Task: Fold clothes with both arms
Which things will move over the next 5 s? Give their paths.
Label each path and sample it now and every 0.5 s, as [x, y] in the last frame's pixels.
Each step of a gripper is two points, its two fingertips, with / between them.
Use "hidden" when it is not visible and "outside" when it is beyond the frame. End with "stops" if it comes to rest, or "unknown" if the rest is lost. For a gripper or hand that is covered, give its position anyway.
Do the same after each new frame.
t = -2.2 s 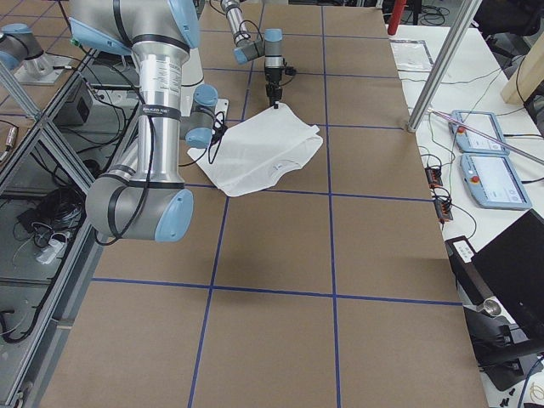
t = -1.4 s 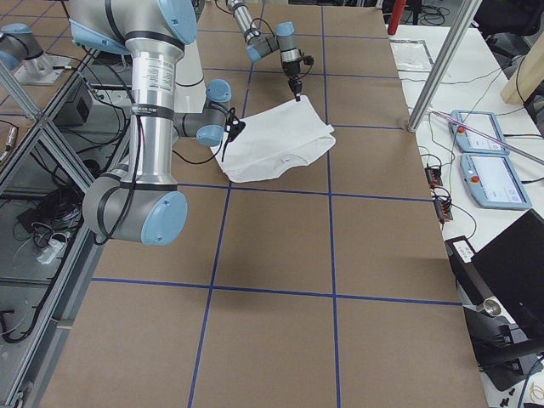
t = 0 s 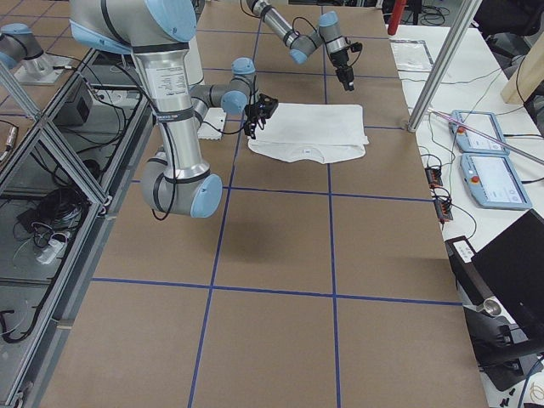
robot's left gripper: [348, 92]/[353, 92] [342, 83]/[346, 83] stops
robot's right gripper: [264, 125]/[255, 139] [256, 127]/[255, 140] [254, 126]/[258, 136] [253, 131]/[258, 140] [252, 136]/[259, 143] [255, 147]/[262, 154] [251, 147]/[257, 155] [258, 135]/[254, 146] [261, 131]/[247, 142] [256, 133]/[240, 142] [256, 138]/[242, 145]

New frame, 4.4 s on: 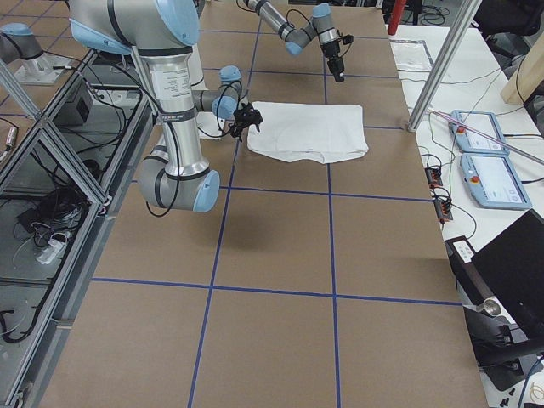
robot's left gripper: [338, 83]/[342, 82] [338, 83]/[342, 82] [338, 83]/[342, 83] [325, 88]/[329, 88] [290, 92]/[295, 92] [263, 101]/[269, 103] [257, 104]/[261, 107] [255, 106]/[257, 107] [253, 106]/[253, 106] [246, 100]/[246, 100] [238, 91]/[238, 91]
robot's right gripper: [258, 132]/[242, 141] [255, 136]/[240, 144] [258, 140]/[245, 146] [256, 143]/[255, 143] [260, 141]/[259, 141] [260, 137]/[259, 138] [260, 137]/[259, 138] [260, 137]/[259, 137] [260, 137]/[259, 138] [254, 131]/[254, 132] [241, 124]/[240, 125]

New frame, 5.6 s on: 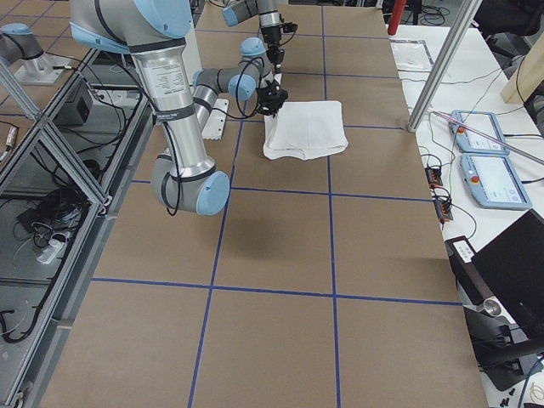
white T-shirt: [303, 127] [308, 127] [312, 128] stops
robot's left gripper: [278, 75]/[278, 75] [309, 83]/[309, 83] [323, 89]/[323, 89] [332, 92]/[334, 92] [343, 80]/[348, 82] [341, 64]/[342, 67] [342, 31]/[340, 35] outside/[337, 5] outside outside outside
robot's right gripper: [276, 119]/[276, 119] [303, 123]/[303, 123] [320, 127]/[319, 128] [333, 132]/[330, 134] [351, 142]/[342, 153] [354, 173]/[349, 190] [350, 218]/[353, 243] [334, 257]/[343, 286] [329, 263]/[337, 294] [329, 255]/[338, 284] [328, 243]/[338, 271]

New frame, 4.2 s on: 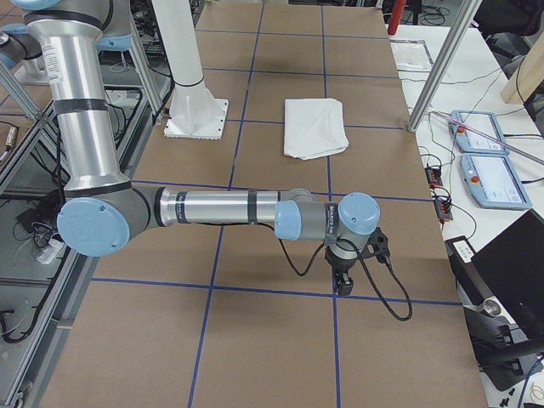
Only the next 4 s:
robot's right gripper: [329, 259]/[337, 289] [329, 249]/[338, 277] [328, 242]/[338, 269] [325, 243]/[333, 270] [323, 239]/[331, 266] [319, 236]/[326, 263] stops

